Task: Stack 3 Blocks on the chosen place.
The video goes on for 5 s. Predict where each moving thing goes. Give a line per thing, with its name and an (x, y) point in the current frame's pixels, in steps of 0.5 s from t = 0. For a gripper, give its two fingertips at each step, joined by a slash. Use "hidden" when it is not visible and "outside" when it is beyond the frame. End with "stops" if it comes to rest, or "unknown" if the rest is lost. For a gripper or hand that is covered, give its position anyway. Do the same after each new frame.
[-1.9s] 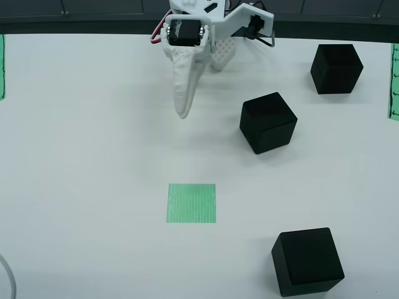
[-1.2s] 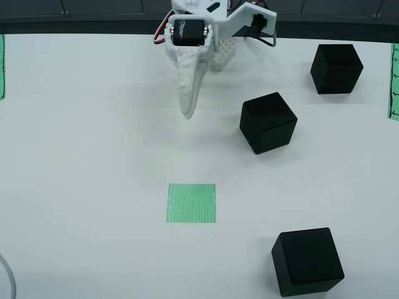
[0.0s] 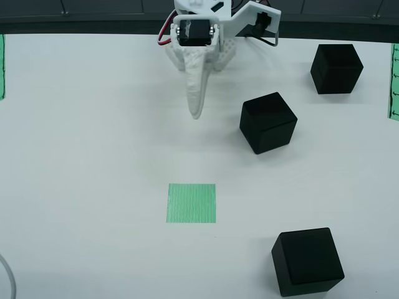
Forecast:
black cube: (268, 123) (268, 123) (268, 123) (268, 123) (268, 123) (268, 123) (268, 123) (268, 123) (268, 123) (268, 123) (255, 127)
gripper: (195, 121)/(195, 121) (238, 99)/(238, 98) (296, 62)/(297, 62) (279, 108)/(287, 115) (264, 109)/(283, 139) (265, 107)/(296, 137) (232, 103)/(276, 121) (239, 105)/(289, 104) (241, 107)/(288, 99) (240, 122)/(287, 115) (240, 127)/(274, 124)

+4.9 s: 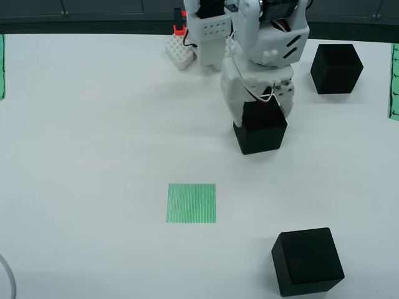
black cube: (260, 124) (234, 141) (186, 166) (183, 177) (185, 183) (185, 185) stops
gripper: (241, 127)/(274, 122) (218, 135)/(254, 143) (173, 148)/(195, 174) (178, 161)/(183, 193) (184, 161)/(182, 193) (185, 163)/(181, 209) (229, 148)/(248, 194) (270, 183)/(304, 234) (271, 219)/(302, 274) (275, 227)/(308, 282) (272, 229)/(302, 284)

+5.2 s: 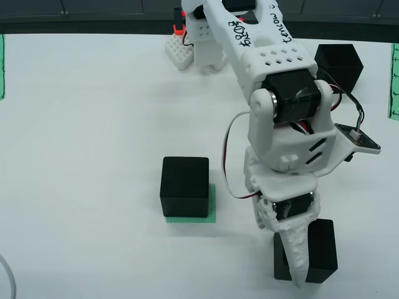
black cube: (305, 250) (305, 238) (305, 229) (305, 229) (307, 231) (308, 234) (302, 233) (294, 231) (286, 230) (289, 232) (289, 232)
gripper: (268, 228)/(297, 284) (264, 225)/(294, 278) (283, 198)/(339, 239) (262, 193)/(324, 220) (265, 209)/(325, 237) (270, 209)/(334, 236) (277, 206)/(351, 235) (270, 214)/(334, 242) (268, 216)/(314, 237) (273, 203)/(320, 223) (266, 204)/(331, 233)

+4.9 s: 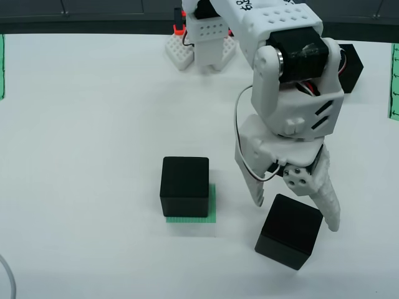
black cube: (289, 232) (289, 232) (285, 231) (278, 220) (258, 194) (221, 172) (184, 150) (181, 152) (183, 156) (182, 158) (180, 160)
gripper: (266, 205)/(327, 233) (264, 212)/(331, 242) (264, 224)/(305, 242) (264, 212)/(304, 230) (236, 173)/(279, 191) (182, 123)/(204, 144) (181, 126)/(182, 156) (180, 133)/(180, 163) (184, 139)/(185, 172) (187, 138)/(190, 184) (245, 97)/(304, 112)

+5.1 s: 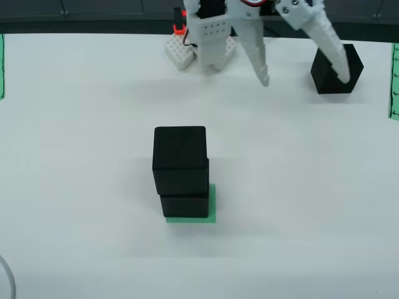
black cube: (337, 69) (337, 69) (337, 69) (337, 69) (333, 70) (332, 70) (334, 70) (336, 69) (341, 69) (335, 87) (305, 97)
gripper: (271, 85)/(337, 91) (326, 83)/(380, 79) (328, 63)/(374, 56) (314, 66)/(357, 63) (308, 73)/(349, 73) (315, 79)/(344, 79) (318, 78)/(346, 78) (316, 75)/(345, 76) (321, 74)/(355, 74) (314, 88)/(356, 95) (284, 97)/(325, 109)

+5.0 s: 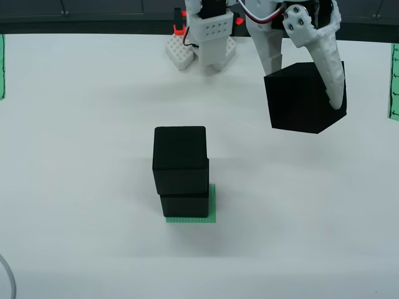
black cube: (305, 97) (249, 80) (192, 64) (163, 83) (156, 108) (169, 121) (173, 124) (170, 127) (168, 133) (166, 138) (166, 138)
gripper: (284, 97)/(325, 109) (253, 68)/(298, 66) (169, 71)/(222, 71) (131, 88)/(186, 96) (122, 111)/(178, 122) (142, 126)/(196, 134) (138, 126)/(192, 136) (134, 121)/(202, 136) (128, 104)/(200, 122) (145, 69)/(195, 69) (173, 8)/(173, 8)

